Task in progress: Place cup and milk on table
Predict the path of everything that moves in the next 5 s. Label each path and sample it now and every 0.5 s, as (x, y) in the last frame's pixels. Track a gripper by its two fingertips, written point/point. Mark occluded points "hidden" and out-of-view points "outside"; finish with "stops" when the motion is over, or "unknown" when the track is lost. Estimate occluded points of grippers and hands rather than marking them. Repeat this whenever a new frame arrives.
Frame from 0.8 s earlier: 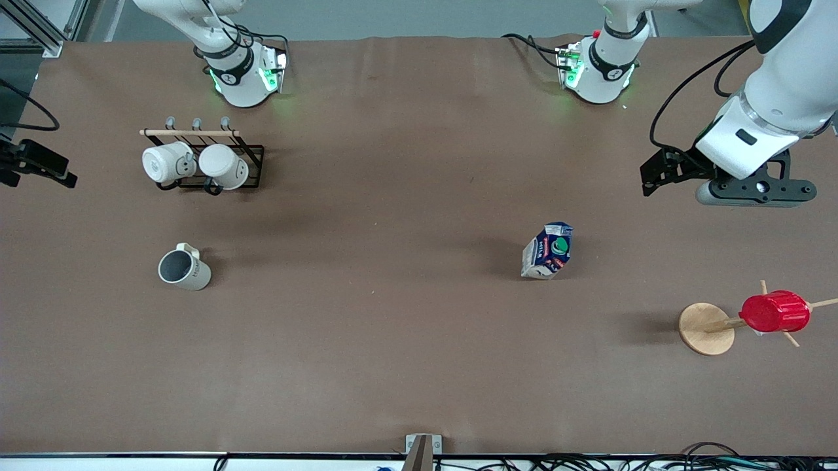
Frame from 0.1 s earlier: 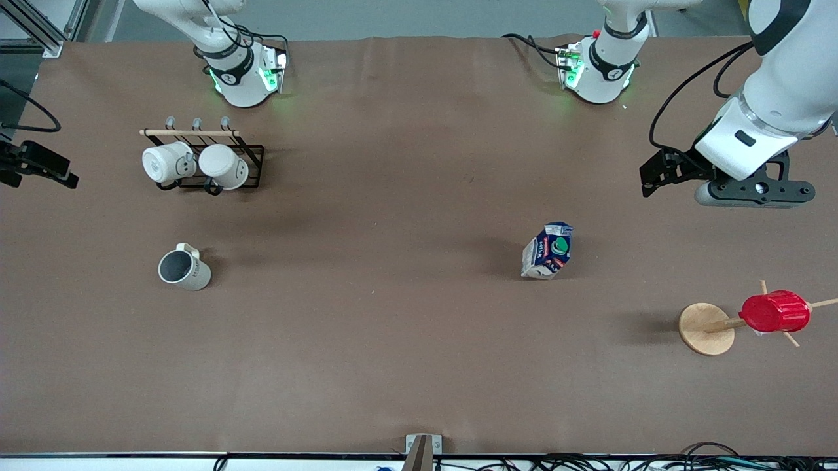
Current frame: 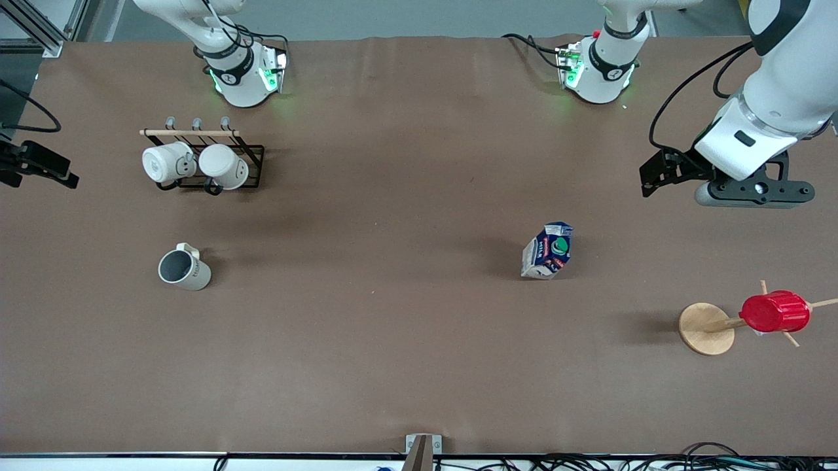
grey mug: (185, 268) (185, 268) (185, 268) (185, 269) (187, 270) (190, 271) (250, 260) (317, 249) (384, 237) (393, 236) (398, 235)
blue and white milk carton: (547, 251) (547, 251) (547, 251) (547, 251) (547, 251) (547, 251) (547, 252) (546, 253) (546, 254) (527, 263) (507, 272)
robot's left gripper: (646, 193)/(698, 195) (645, 193)/(698, 195) (636, 213)/(685, 215) (599, 248)/(642, 250) (586, 252)/(626, 255) (560, 246)/(601, 250) (538, 246)/(577, 250) (538, 245)/(575, 249) (551, 248)/(564, 249) (558, 256)/(567, 257) (546, 266)/(554, 267)
robot's right gripper: (22, 182)/(74, 183) (50, 213)/(98, 212) (96, 253)/(137, 250) (127, 267)/(164, 264) (157, 268)/(178, 267) (173, 273)/(175, 273) (229, 275)/(230, 275) (321, 261)/(322, 260) (371, 239)/(373, 239) (386, 235)/(387, 234) (379, 235)/(396, 234)

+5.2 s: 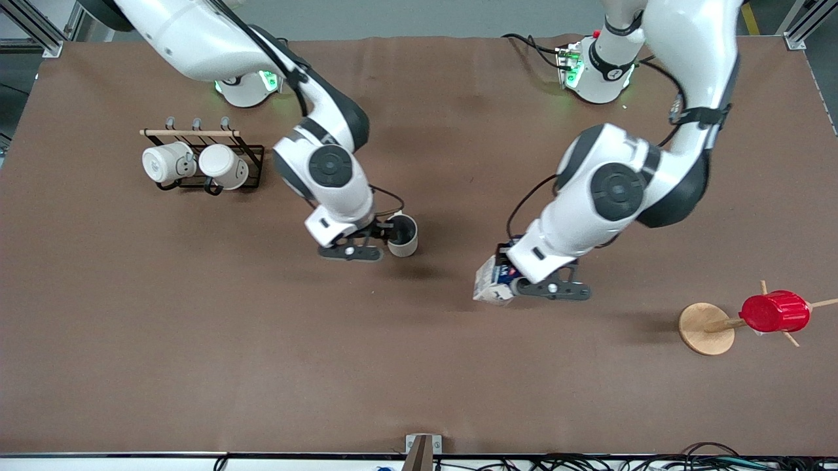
blue and white milk carton: (498, 276) (476, 266) (453, 257) (441, 248) (440, 243) stops
robot's left gripper: (515, 267)/(522, 268) (465, 257)/(469, 257) (455, 250)/(459, 250) (443, 242)/(448, 242) (436, 234)/(445, 234) (430, 236)/(464, 237) (503, 252)/(550, 251) (582, 232)/(633, 237) (631, 202)/(686, 208) (645, 188)/(702, 193) (665, 196)/(719, 199)
robot's right gripper: (355, 238)/(385, 240) (249, 237)/(289, 252) (87, 212)/(136, 219) (21, 179)/(75, 181) (28, 177)/(81, 178) stops

